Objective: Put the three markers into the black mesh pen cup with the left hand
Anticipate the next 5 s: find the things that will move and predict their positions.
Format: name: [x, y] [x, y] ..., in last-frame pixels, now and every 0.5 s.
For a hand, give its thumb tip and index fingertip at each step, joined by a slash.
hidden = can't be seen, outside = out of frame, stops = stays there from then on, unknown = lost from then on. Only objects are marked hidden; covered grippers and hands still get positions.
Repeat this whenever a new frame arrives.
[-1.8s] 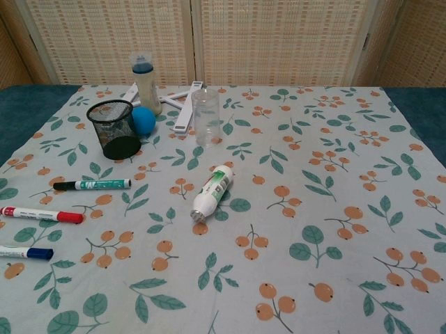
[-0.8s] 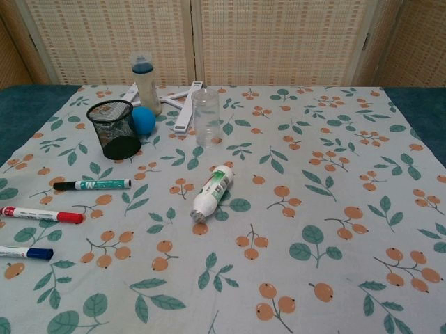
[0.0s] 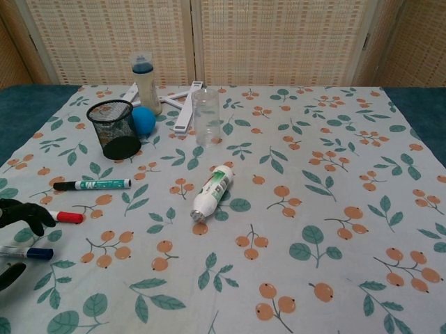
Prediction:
blue-capped marker: [17, 252] [17, 252] [17, 252] [16, 254] [16, 254] [15, 252] [8, 248] [1, 159] [36, 67] [82, 68] [116, 73]
left robot hand: [24, 266]/[40, 234] [27, 264]/[38, 238] [24, 264]/[33, 242] [22, 263]/[26, 247] [22, 262]/[23, 248] [20, 260]/[19, 246] [15, 257]/[17, 244] [0, 171]/[0, 148] [45, 67]/[47, 46] [87, 63]/[87, 41] [119, 65]/[117, 43]

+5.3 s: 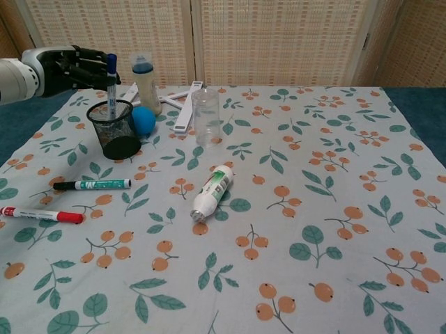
blue-capped marker: [111, 88] [111, 90] [109, 115] [109, 117] [116, 117] [111, 120] stops
red-capped marker: [42, 215] [42, 215] [42, 215] [42, 215] [42, 215] [42, 215] [42, 215] [42, 215] [43, 214] [40, 210] [30, 186]
left robot hand: [114, 81]/[113, 61] [109, 86]/[111, 68] [107, 77]/[115, 61] [69, 126]/[84, 109] [38, 185]/[45, 168] [70, 209]/[75, 194] [65, 218]/[70, 203] [62, 220]/[65, 208] [56, 221]/[58, 209] [53, 218]/[55, 206] [42, 194]/[45, 181]

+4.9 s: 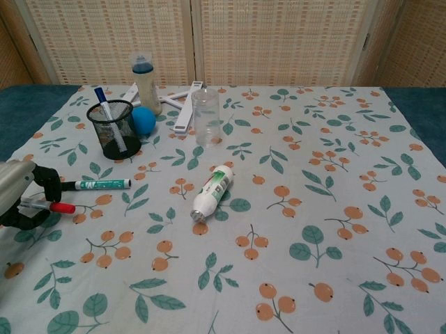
red-capped marker: [35, 204] [10, 113] [87, 48] [101, 62] [113, 101] [117, 129] stops
left robot hand: [47, 213]/[51, 200] [23, 118]/[22, 104] [86, 42]/[86, 20] [100, 55]/[102, 38] [111, 78]/[116, 62] [100, 102]/[108, 86] [71, 150]/[73, 140] [78, 179]/[77, 171] [99, 182]/[100, 172] [109, 187]/[110, 173] [106, 191]/[108, 176]

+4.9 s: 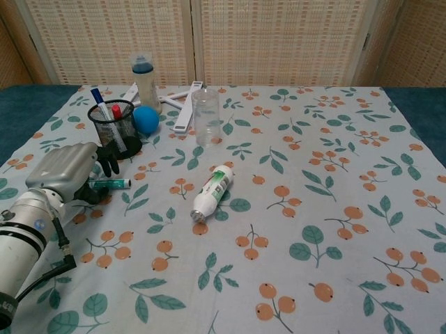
green marker with black cap: [92, 185] [92, 184] [91, 184] [77, 172] [49, 71] [81, 38] [101, 58] [110, 74] [113, 83] [120, 106] [120, 106]
left robot hand: [107, 191]/[109, 175] [105, 191]/[106, 177] [103, 191]/[103, 178] [89, 178]/[88, 165] [52, 70]/[50, 46] [80, 25]/[78, 4] [101, 51]/[100, 32] [109, 67]/[109, 48] [103, 67]/[111, 49] [72, 60]/[111, 46] [10, 97]/[32, 61]

